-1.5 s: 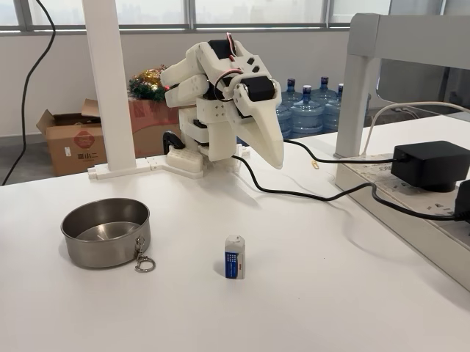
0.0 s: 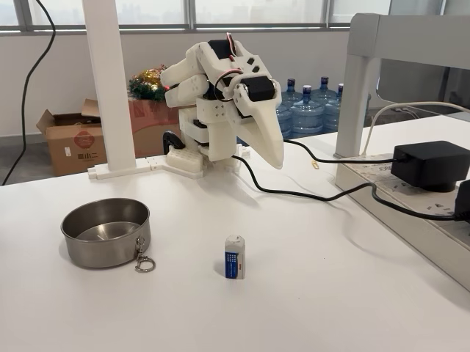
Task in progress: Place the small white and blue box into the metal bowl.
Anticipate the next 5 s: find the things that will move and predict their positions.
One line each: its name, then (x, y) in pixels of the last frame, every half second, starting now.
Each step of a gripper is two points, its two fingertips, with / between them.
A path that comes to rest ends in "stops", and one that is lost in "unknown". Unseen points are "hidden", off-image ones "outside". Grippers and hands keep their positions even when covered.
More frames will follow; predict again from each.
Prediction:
gripper: (283, 170)/(283, 170) (283, 170)/(283, 170) (283, 170)/(283, 170) (281, 172)/(281, 172) (281, 179)/(281, 178) (250, 172)/(250, 172) (235, 216)/(234, 216) (235, 219)/(234, 219) (241, 220)/(204, 222) (250, 233)/(209, 236) (253, 249)/(211, 253)

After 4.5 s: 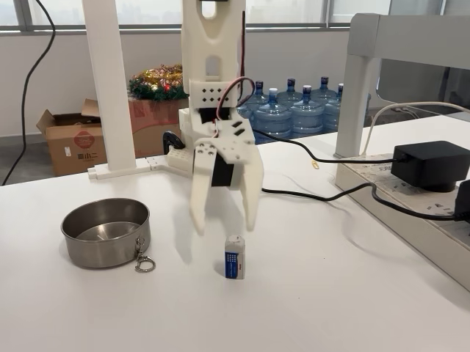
small white and blue box: (235, 257) (235, 257) (235, 257) (223, 242) (211, 227) (141, 196) (109, 190) (117, 235) stops
gripper: (250, 233)/(209, 236) (253, 249)/(211, 253) (254, 263)/(212, 267) (245, 266)/(229, 267) (228, 250)/(215, 250) (136, 192)/(123, 190) (100, 190)/(86, 186) (103, 186)/(88, 182) (236, 138)/(236, 137) (323, 122)/(323, 121) (294, 165)/(294, 164)

